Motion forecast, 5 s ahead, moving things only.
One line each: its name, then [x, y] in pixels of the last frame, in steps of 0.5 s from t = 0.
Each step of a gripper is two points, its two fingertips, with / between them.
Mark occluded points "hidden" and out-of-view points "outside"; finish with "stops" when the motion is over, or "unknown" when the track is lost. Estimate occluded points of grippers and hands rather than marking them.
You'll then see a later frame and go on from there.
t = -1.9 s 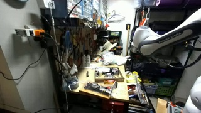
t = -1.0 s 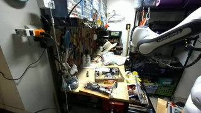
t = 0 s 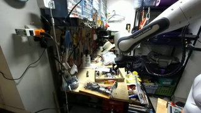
gripper: [127, 73]/[117, 74] [122, 79]/[112, 78] [120, 80]/[111, 79] [121, 81]/[111, 80] [120, 81]/[111, 82] [121, 82]/[111, 84] [121, 82]/[112, 85] [119, 84]/[112, 86] [118, 84]/[113, 85] [119, 85]/[114, 86] [120, 86]/[115, 86]

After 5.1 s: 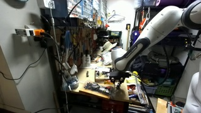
gripper: [120, 86]/[115, 86] [120, 86]/[116, 85] [120, 84]/[116, 83] [120, 83]/[116, 81] [121, 82]/[117, 81] [122, 84]/[119, 82] [122, 85]/[119, 84] [121, 85]/[119, 84] [120, 85]/[118, 83] [119, 86]/[117, 84] [119, 88]/[117, 87]

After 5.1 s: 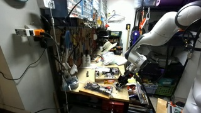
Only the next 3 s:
gripper: [119, 88]/[117, 87] [119, 88]/[116, 86] [119, 88]/[116, 86] [124, 87]/[119, 86] [125, 84]/[120, 85] [126, 77]/[121, 80] [137, 71]/[130, 75]

